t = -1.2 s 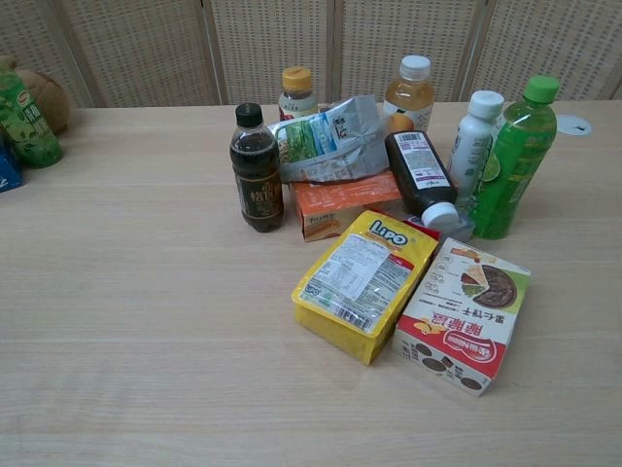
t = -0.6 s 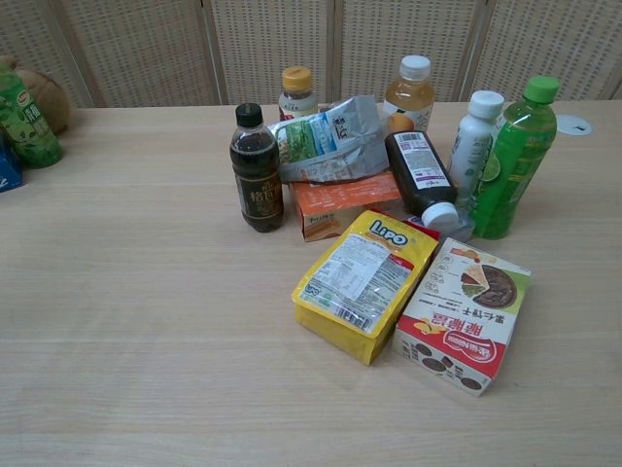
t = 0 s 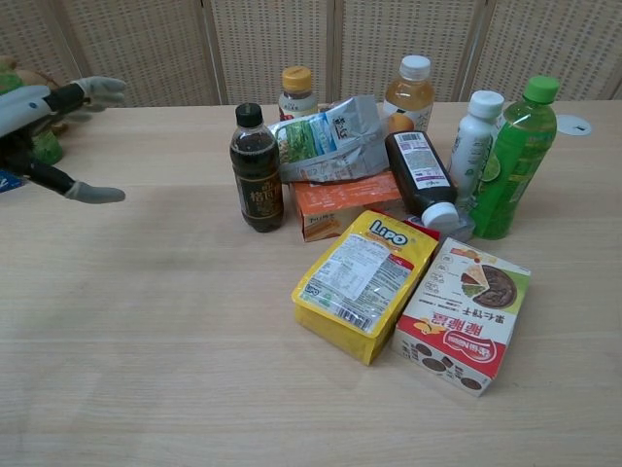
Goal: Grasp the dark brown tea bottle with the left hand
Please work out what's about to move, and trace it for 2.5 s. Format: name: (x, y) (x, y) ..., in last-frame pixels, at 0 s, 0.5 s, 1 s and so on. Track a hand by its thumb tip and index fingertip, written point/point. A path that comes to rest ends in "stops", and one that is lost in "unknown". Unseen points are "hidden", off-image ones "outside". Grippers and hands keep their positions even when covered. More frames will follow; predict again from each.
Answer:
dark brown tea bottle: (258, 172) (258, 172) (258, 172) (259, 171) (247, 171) (229, 41)
left robot hand: (123, 196)/(125, 86) (214, 206)/(209, 110) (251, 199)/(244, 106) (282, 199)/(270, 123) (285, 179)/(264, 134) (271, 41)/(244, 2)

